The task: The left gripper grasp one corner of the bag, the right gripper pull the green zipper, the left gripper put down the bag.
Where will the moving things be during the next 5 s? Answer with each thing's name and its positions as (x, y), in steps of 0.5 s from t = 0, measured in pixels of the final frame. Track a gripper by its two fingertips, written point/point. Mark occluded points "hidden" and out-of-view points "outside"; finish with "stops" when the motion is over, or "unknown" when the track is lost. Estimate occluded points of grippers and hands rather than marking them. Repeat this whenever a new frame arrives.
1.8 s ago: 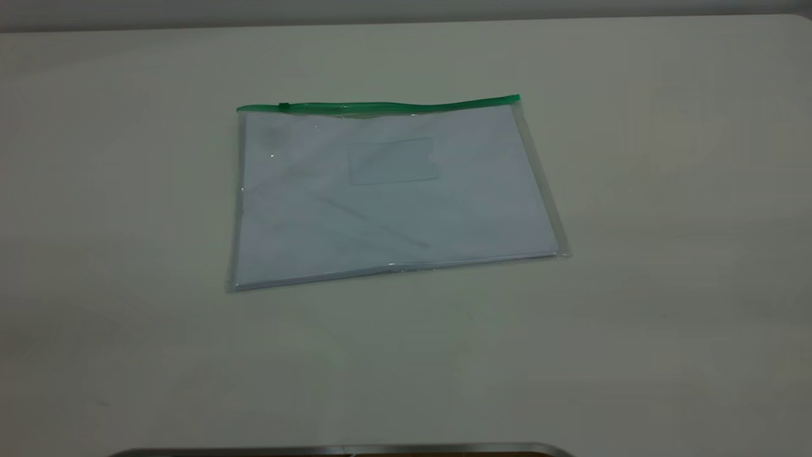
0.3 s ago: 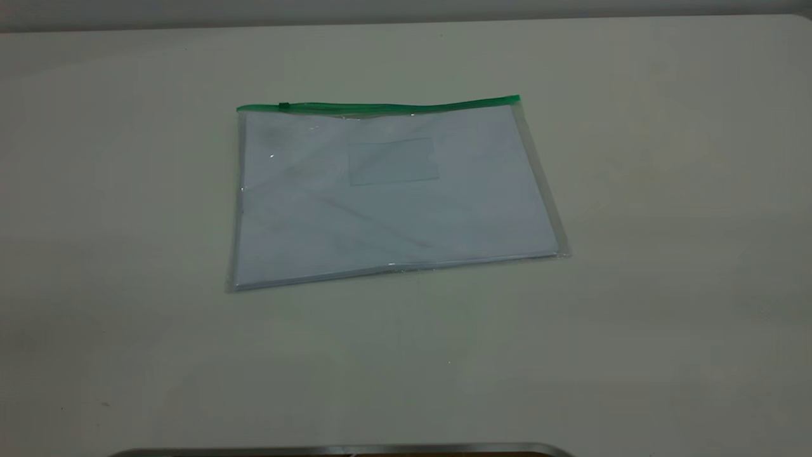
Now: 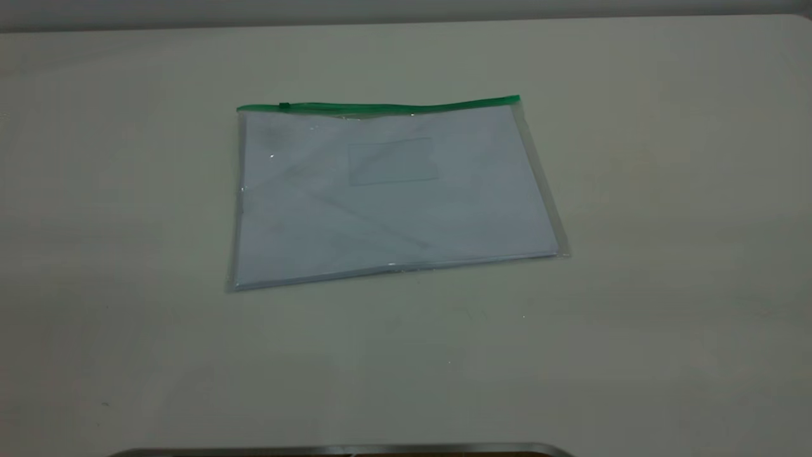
clear document bag with green zipper: (391, 189) (391, 189) (391, 189) (391, 189) (391, 189) (391, 189) (391, 189) (392, 187) (383, 179) (399, 237) (450, 249)
robot's left gripper: outside outside outside (138, 38)/(181, 20) (188, 118)/(224, 104) (225, 149)/(257, 135) (257, 139)/(284, 122) (277, 131)/(281, 129) (287, 88)/(288, 89) (328, 114)/(327, 117) (408, 114)/(406, 118)

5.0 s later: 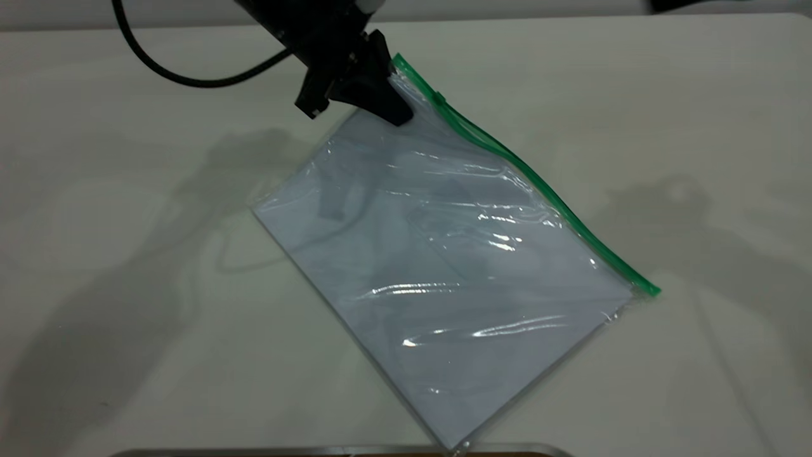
clear document bag with green zipper: (450, 249) (464, 252) (481, 260) (503, 256) (526, 252) (526, 250) (508, 238) (490, 223) (473, 212) (463, 215) (438, 213)
robot's left gripper: (408, 114)/(406, 118) (426, 111)/(425, 114) (443, 113)/(442, 117) (471, 108)/(470, 112) (482, 99)/(481, 102) (481, 98)/(480, 102) (465, 86)/(464, 89) (450, 77)/(449, 80) (410, 63)/(409, 67) (391, 77)/(390, 80) (341, 73)/(341, 76)
robot's right gripper: outside (515, 87)/(542, 67) (482, 96)/(507, 80) (472, 88)/(497, 75) (486, 86)/(499, 79) (495, 85)/(498, 84) (504, 98)/(506, 97) (523, 113)/(525, 111) (548, 144)/(551, 143) (577, 178)/(580, 177) (613, 203)/(616, 201)

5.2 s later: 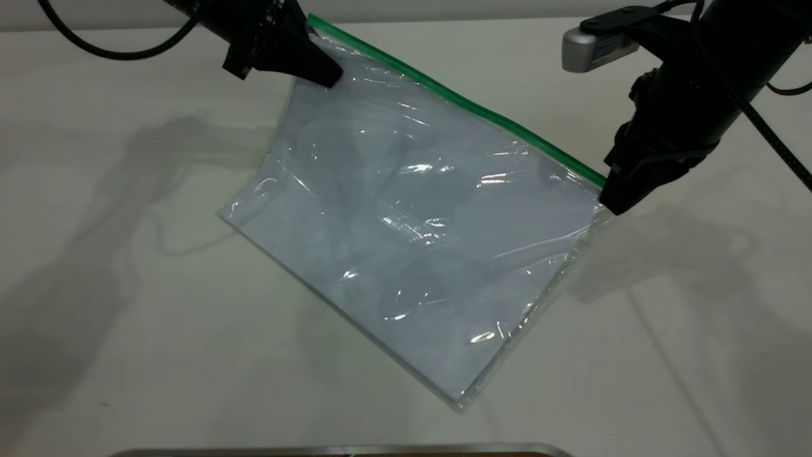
clear document bag with green zipper: (415, 206) (399, 210) (398, 217) (400, 224) stops
robot's left gripper: (336, 74)/(335, 77) (335, 79)/(334, 85) (313, 10)/(326, 42) outside outside outside outside outside outside outside outside
robot's right gripper: (616, 205)/(619, 203) (612, 207)/(627, 197) (600, 159)/(638, 136) outside outside outside outside outside outside stops

